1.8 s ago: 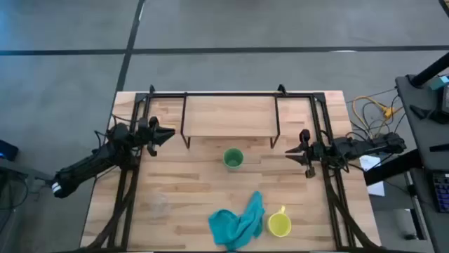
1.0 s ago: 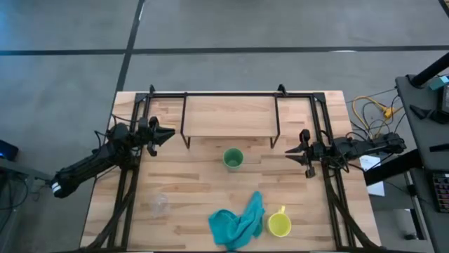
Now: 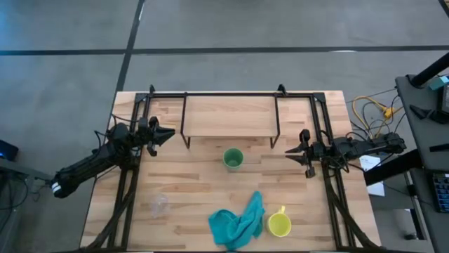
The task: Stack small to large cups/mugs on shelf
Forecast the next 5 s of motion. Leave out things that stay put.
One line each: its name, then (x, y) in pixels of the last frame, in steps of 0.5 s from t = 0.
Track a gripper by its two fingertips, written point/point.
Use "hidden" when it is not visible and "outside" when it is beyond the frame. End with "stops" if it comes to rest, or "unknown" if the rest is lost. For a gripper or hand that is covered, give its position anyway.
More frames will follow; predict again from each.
robot's left gripper: (176, 132)/(176, 134) (176, 132)/(176, 134) (176, 132)/(176, 134) (176, 132)/(176, 134) (175, 128)/(176, 129) (172, 121)/(172, 122) (159, 125)/(159, 127) (150, 141)/(150, 142) (148, 152)/(148, 154) (152, 157)/(151, 159) (155, 162)/(154, 165)
robot's right gripper: (285, 155)/(285, 153) (285, 155)/(285, 153) (285, 155)/(285, 153) (285, 155)/(285, 153) (287, 152)/(287, 150) (290, 145)/(290, 143) (277, 147)/(277, 145) (265, 152)/(265, 149) (257, 158)/(257, 155) (247, 157)/(247, 154) (233, 154)/(233, 151)

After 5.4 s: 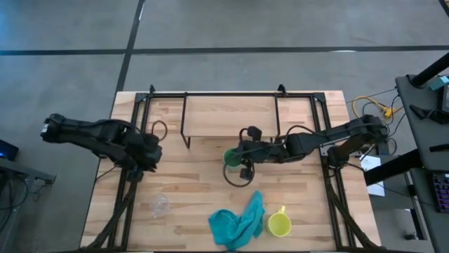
clear plastic cup: (160, 205) (160, 205) (160, 205) (160, 205) (160, 205) (160, 205) (160, 205) (160, 205) (160, 205) (162, 199) (174, 170)
robot's left gripper: (156, 170)/(155, 172) (159, 180)/(158, 182) (157, 189)/(157, 191) (162, 193)/(161, 195) (161, 194)/(161, 196) (162, 193)/(161, 195) (165, 195)/(164, 198) (164, 195)/(163, 197) (164, 195)/(164, 197) (163, 192)/(163, 192) (179, 159)/(179, 159)

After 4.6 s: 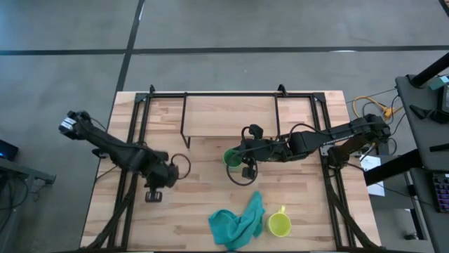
clear plastic cup: (163, 197) (177, 164) (190, 134) (197, 126) (196, 122) stops
robot's left gripper: (164, 185)/(164, 185) (182, 150)/(182, 150) (184, 120)/(184, 120) (196, 111)/(196, 111) (193, 109)/(193, 109) (193, 108)/(193, 108) (195, 108)/(195, 108) (196, 106)/(196, 108) (198, 101)/(197, 103) (200, 105)/(200, 107) (193, 111)/(192, 113)

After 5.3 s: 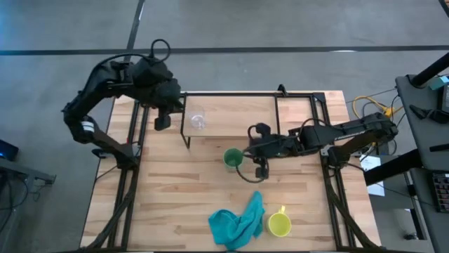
yellow mug: (279, 223) (279, 223) (279, 223) (279, 223) (279, 223) (279, 223) (279, 223) (279, 223) (279, 223) (278, 223) (267, 212)
robot's right gripper: (243, 155)/(244, 152) (268, 187)/(267, 184) (285, 195)/(284, 193) (286, 207)/(285, 204) (282, 213)/(281, 210) (277, 217)/(276, 214) (276, 217)/(275, 214) (276, 217)/(275, 214) (275, 217)/(274, 214) (275, 217)/(274, 215) (267, 204)/(267, 203)

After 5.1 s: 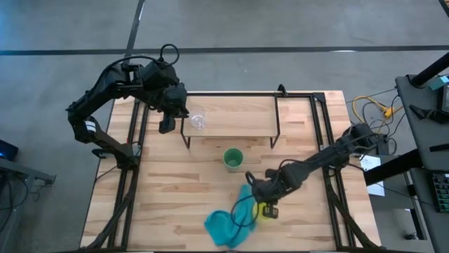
yellow mug: (264, 209) (255, 188) (251, 172) (252, 170) (253, 169) (253, 169) (253, 169) (255, 169) (256, 170) (256, 175) (256, 180)
robot's right gripper: (264, 199)/(264, 199) (257, 179)/(257, 179) (253, 163)/(253, 163) (256, 161)/(256, 161) (256, 161)/(256, 161) (256, 161)/(256, 161) (257, 162)/(257, 162) (258, 161)/(258, 161) (259, 160)/(259, 160) (259, 165)/(259, 165) (260, 172)/(260, 172)

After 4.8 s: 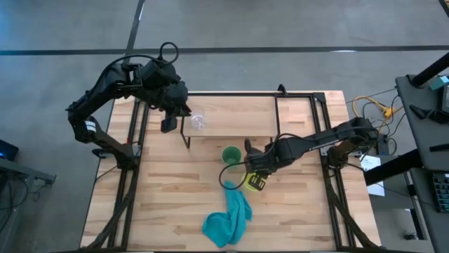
yellow mug: (255, 180) (258, 180) (259, 181) (260, 183) (260, 184) (255, 183) (247, 150) (250, 119) (242, 117) (235, 119) (232, 117)
robot's right gripper: (257, 172)/(257, 172) (262, 172)/(262, 172) (263, 173)/(263, 173) (263, 174)/(263, 174) (263, 175)/(263, 175) (259, 173)/(259, 173) (256, 141)/(256, 141) (259, 112)/(259, 112) (250, 109)/(250, 109) (237, 109)/(237, 109) (236, 108)/(236, 108)

